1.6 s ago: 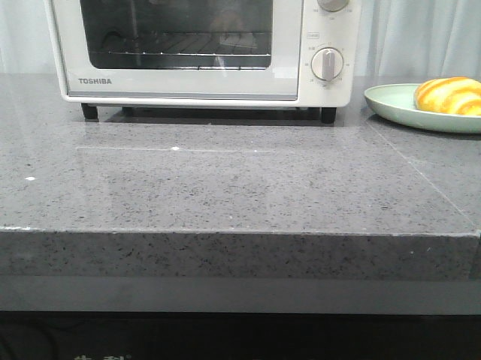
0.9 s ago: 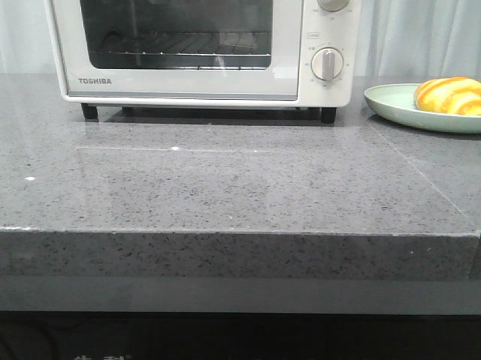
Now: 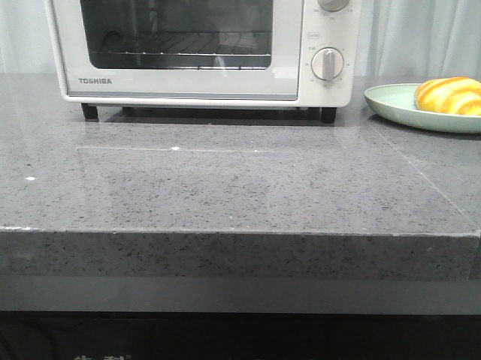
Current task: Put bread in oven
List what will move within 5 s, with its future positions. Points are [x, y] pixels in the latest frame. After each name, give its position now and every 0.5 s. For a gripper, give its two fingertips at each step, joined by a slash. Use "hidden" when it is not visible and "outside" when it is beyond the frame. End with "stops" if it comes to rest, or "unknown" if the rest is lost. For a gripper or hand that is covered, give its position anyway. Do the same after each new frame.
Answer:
white oven door with glass window: [174, 36] [174, 36] [174, 36] [174, 36] [174, 36] [174, 36] [174, 36] [170, 45] [162, 124] stops
robot's right gripper: outside outside outside outside outside outside outside outside outside outside [469, 63]/outside

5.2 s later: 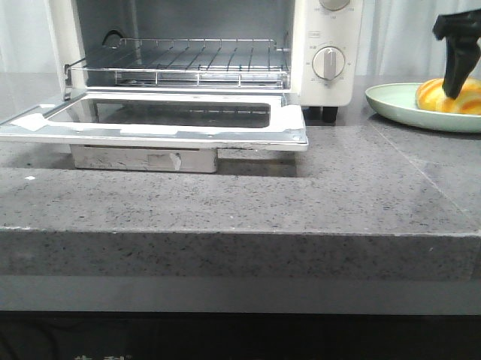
yellow croissant bread: [452, 97] [451, 97] [461, 63] [430, 41] [257, 25] [199, 25] [201, 37] [204, 41] stops
robot's right gripper: [454, 89]/outside [448, 112]/outside [467, 74]/outside [445, 64]/outside [256, 39]/[299, 52] [193, 37]/[228, 41] [198, 53]/[227, 50] [190, 55]/[231, 51] [200, 42]/[250, 40] [292, 1]/[350, 2] outside

